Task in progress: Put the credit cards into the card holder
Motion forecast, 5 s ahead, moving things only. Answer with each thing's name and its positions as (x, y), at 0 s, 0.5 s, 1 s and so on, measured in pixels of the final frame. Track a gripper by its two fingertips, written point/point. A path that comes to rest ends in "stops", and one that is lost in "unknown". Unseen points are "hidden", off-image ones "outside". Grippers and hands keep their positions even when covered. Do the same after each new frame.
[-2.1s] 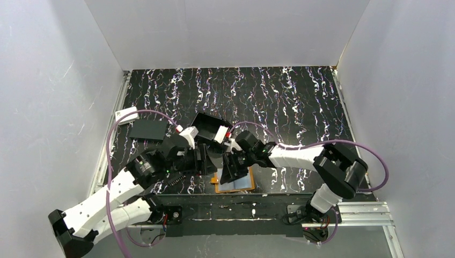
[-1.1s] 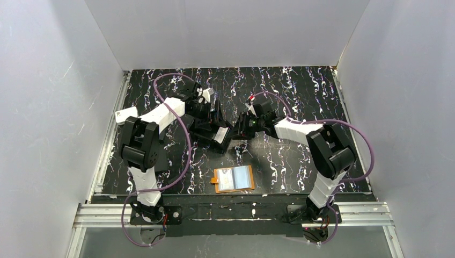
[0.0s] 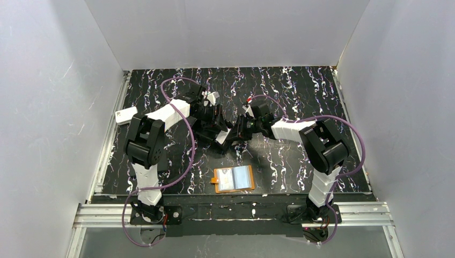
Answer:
white card with black stripe: (223, 135) (223, 135) (222, 135) (220, 132) (216, 122) (218, 103) (227, 105) (229, 108) (240, 134) (245, 168) (242, 177)
robot's left gripper: (221, 132)/(227, 131) (221, 132)/(223, 132) (221, 132)/(222, 131) (218, 128)/(219, 128) (213, 110)/(214, 110) (216, 100)/(216, 99) (222, 101)/(222, 100) (224, 105)/(224, 105) (212, 156)/(219, 154) (224, 179)/(226, 179) (223, 179)/(225, 179)
robot's right gripper: (227, 138)/(228, 139) (227, 138)/(228, 139) (227, 138)/(228, 139) (227, 138)/(228, 139) (232, 138)/(235, 139) (235, 113)/(239, 115) (236, 101)/(235, 103) (233, 107)/(233, 107) (248, 152)/(248, 152) (244, 175)/(244, 175) (242, 175)/(242, 175)

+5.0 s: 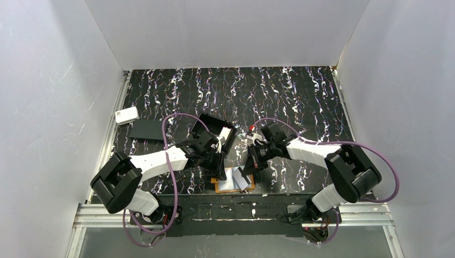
orange card holder: (234, 179) (234, 179) (234, 179) (235, 179) (235, 178) (234, 177) (234, 177) (234, 176) (234, 176) (237, 174) (243, 172)
white card with black stripe: (242, 178) (241, 179) (237, 178) (232, 177) (232, 176) (233, 176) (233, 174) (232, 174) (233, 174) (237, 174) (243, 172)
robot's left gripper: (224, 178)/(226, 178) (222, 180)/(223, 180) (222, 180)/(223, 180) (222, 180)/(223, 180) (222, 181)/(224, 181) (223, 181)/(224, 181) (223, 181)/(224, 181) (222, 181)/(224, 181) (215, 181)/(217, 181) (213, 186)/(215, 186) (222, 174)/(224, 174)
robot's right gripper: (242, 175)/(242, 175) (241, 176)/(241, 176) (238, 176)/(238, 176) (235, 172)/(235, 172) (235, 172)/(235, 172) (235, 171)/(235, 171) (235, 170)/(235, 170) (232, 171)/(232, 171) (231, 170)/(233, 170) (234, 167)/(242, 166) (236, 168)/(244, 166)

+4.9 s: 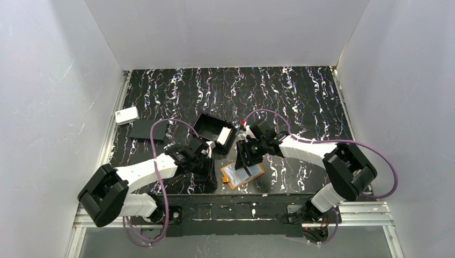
white card with black stripe: (242, 172) (244, 172) (244, 172) (242, 173) (240, 174) (240, 174) (237, 175) (233, 176) stops
robot's left gripper: (214, 183)/(217, 183) (224, 177)/(226, 177) (225, 177)/(226, 177) (225, 177)/(226, 177) (226, 177)/(227, 177) (226, 177)/(227, 177) (226, 177)/(227, 177) (217, 178)/(221, 178) (208, 137)/(226, 136) (213, 136)/(229, 135) (220, 136)/(232, 135)
robot's right gripper: (236, 168)/(244, 166) (237, 167)/(247, 165) (240, 167)/(250, 164) (234, 169)/(243, 168) (230, 174)/(239, 173) (236, 174)/(246, 172) (232, 175)/(241, 173) (234, 162)/(244, 160) (240, 160)/(249, 158) stops

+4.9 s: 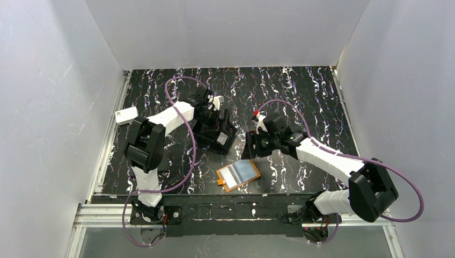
black open box: (213, 133) (216, 134) (217, 134) (217, 134) (217, 134) (218, 135) (221, 136) stops
white card with black stripe: (223, 135) (225, 137) (226, 137) (226, 137) (226, 137) (227, 137) (228, 136) (225, 130) (220, 115) (220, 120) (222, 138)
robot's left gripper: (216, 137)/(232, 136) (222, 135)/(230, 134) (223, 135)/(227, 135) (223, 131)/(224, 131) (219, 132)/(230, 131) (225, 136)/(231, 135) (227, 134)/(228, 134) (223, 129)/(223, 129) (216, 107)/(217, 108) (217, 116)/(217, 116) (223, 125)/(224, 124)
robot's right gripper: (242, 157)/(251, 155) (242, 157)/(251, 155) (241, 158)/(251, 156) (241, 157)/(250, 156) (241, 158)/(250, 156) (240, 158)/(249, 156) (240, 158)/(249, 157) (240, 158)/(249, 157) (242, 158)/(251, 156) (231, 139)/(236, 138) (230, 121)/(230, 121)

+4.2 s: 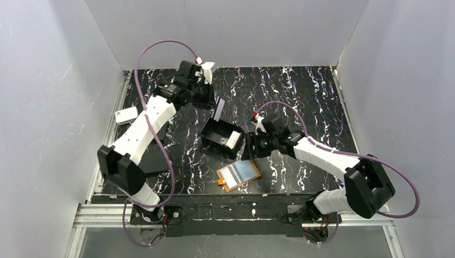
white card with black stripe: (218, 109) (221, 127) (223, 145) (225, 163) (226, 170) (226, 175) (227, 180) stops
robot's left gripper: (216, 107)/(217, 107) (217, 116)/(218, 116) (223, 125)/(224, 125) (223, 132)/(224, 131) (223, 172)/(224, 172) (225, 175)/(225, 175) (225, 179)/(225, 178) stops
robot's right gripper: (242, 158)/(251, 157) (231, 137)/(236, 136) (230, 121)/(230, 121) (230, 125)/(233, 127) (249, 166)/(259, 166) (250, 170)/(258, 171) (247, 171)/(253, 172) stops

